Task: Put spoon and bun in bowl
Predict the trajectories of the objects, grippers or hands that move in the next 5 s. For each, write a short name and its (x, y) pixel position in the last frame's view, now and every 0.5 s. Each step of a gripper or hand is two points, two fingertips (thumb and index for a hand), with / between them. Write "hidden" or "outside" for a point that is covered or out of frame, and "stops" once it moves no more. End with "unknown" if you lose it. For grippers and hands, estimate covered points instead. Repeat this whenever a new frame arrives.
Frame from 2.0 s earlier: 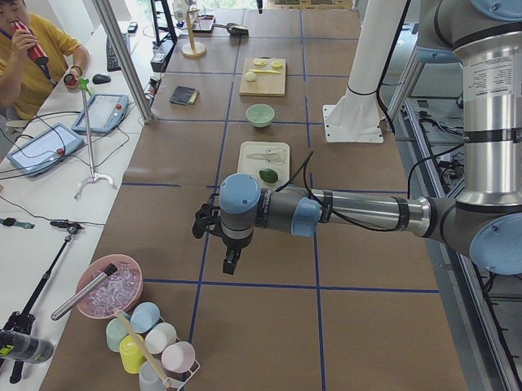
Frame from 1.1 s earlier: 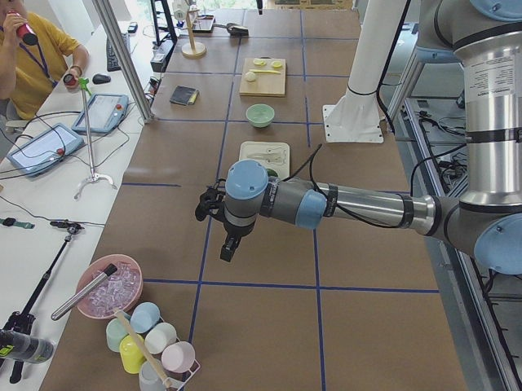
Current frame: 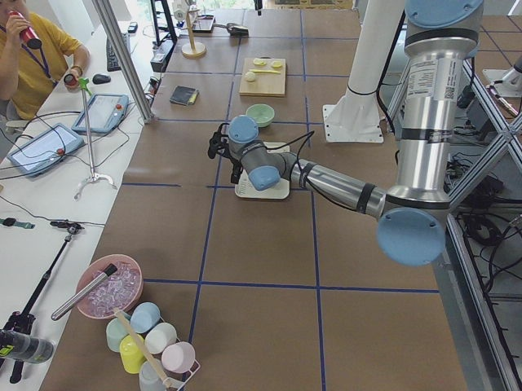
white spoon: hidden hidden (263, 156) (263, 156) (263, 156) (259, 142) (254, 123) (249, 106) hidden hidden hidden
red bottle: (25, 30) (40, 54) (55, 77) (59, 84) stops
hand on the left: (11, 20)/(26, 20) (28, 46)/(41, 46) (45, 72)/(57, 72) (50, 81)/(62, 81) stops
robot's left gripper: (236, 179)/(243, 158) (244, 160)/(249, 144) (255, 160)/(260, 147) (258, 162)/(262, 152) (260, 157)/(261, 155) (257, 137)/(258, 134) (250, 109)/(250, 106) (249, 112)/(249, 106) (242, 119)/(244, 104) (231, 125)/(235, 108) (230, 127)/(234, 110)
robot's right gripper: (261, 16)/(259, 11) (262, 17)/(259, 12) (262, 18)/(259, 13) (262, 19)/(260, 14) (262, 19)/(260, 14) (262, 20)/(259, 15) (259, 27)/(258, 22) (260, 33)/(259, 29) (260, 45)/(260, 40) (253, 72)/(254, 64) (247, 83)/(249, 74)

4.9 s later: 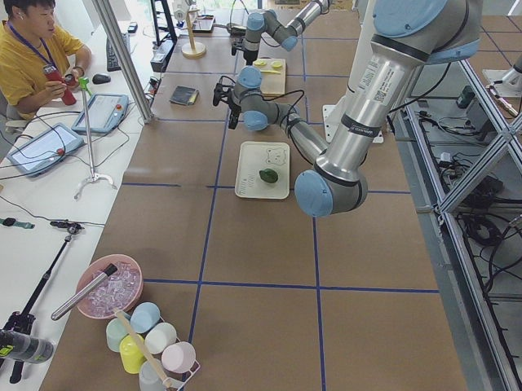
red bottle: (60, 85) (60, 85) (60, 85) (59, 84) (56, 78) (53, 71) (48, 62) (41, 45) (34, 33) (27, 26) (29, 28)
hand on the left: (51, 82)/(64, 83) (51, 82)/(64, 83) (51, 82)/(64, 83) (50, 81)/(63, 81) (47, 74)/(60, 73) (44, 66)/(57, 66) (38, 56)/(52, 55) (28, 36)/(41, 35) (19, 23)/(33, 22) (13, 16)/(27, 14) (14, 18)/(28, 17)
robot's left gripper: (230, 127)/(234, 110) (230, 128)/(233, 111) (230, 128)/(233, 111) (230, 128)/(234, 110) (230, 127)/(233, 110) (230, 127)/(234, 110) (232, 126)/(236, 108) (229, 133)/(234, 114) (228, 137)/(234, 118) (227, 143)/(233, 124) (222, 162)/(230, 144)
robot's right gripper: (248, 82)/(249, 73) (246, 81)/(247, 72) (246, 78)/(247, 69) (249, 80)/(251, 70) (250, 81)/(252, 73) (251, 79)/(251, 77) (252, 83)/(252, 81) (260, 98)/(261, 97) (259, 109)/(261, 106) (256, 109)/(261, 103) (250, 91)/(256, 85)

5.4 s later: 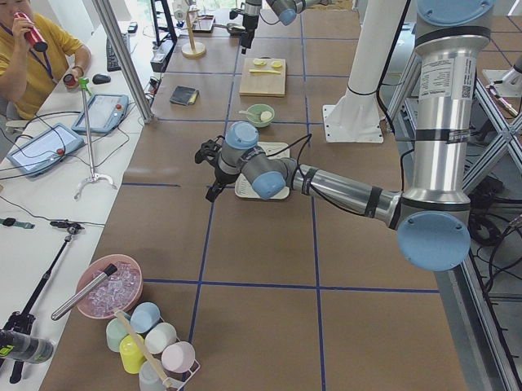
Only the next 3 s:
red bottle: (31, 33) (42, 54) (53, 75) (51, 76) (50, 77) (43, 94) (46, 102)
hand on the left: (16, 22)/(30, 21) (31, 46)/(45, 48) (46, 70)/(60, 74) (44, 70)/(58, 73) (42, 70)/(56, 72) (30, 89)/(46, 92) (33, 97)/(48, 102)
hand on the right: (68, 75)/(65, 82) (57, 64)/(61, 71) (47, 53)/(56, 59) (44, 49)/(51, 58) (42, 46)/(45, 56) (54, 68)/(57, 76) (63, 76)/(65, 83)
robot's left gripper: (212, 197)/(226, 180) (211, 237)/(229, 218) (218, 259)/(234, 235) (225, 270)/(238, 244) (224, 273)/(237, 247) (225, 275)/(238, 249) (220, 269)/(231, 242)
robot's right gripper: (245, 58)/(250, 52) (254, 31)/(255, 23) (267, 19)/(266, 12) stops

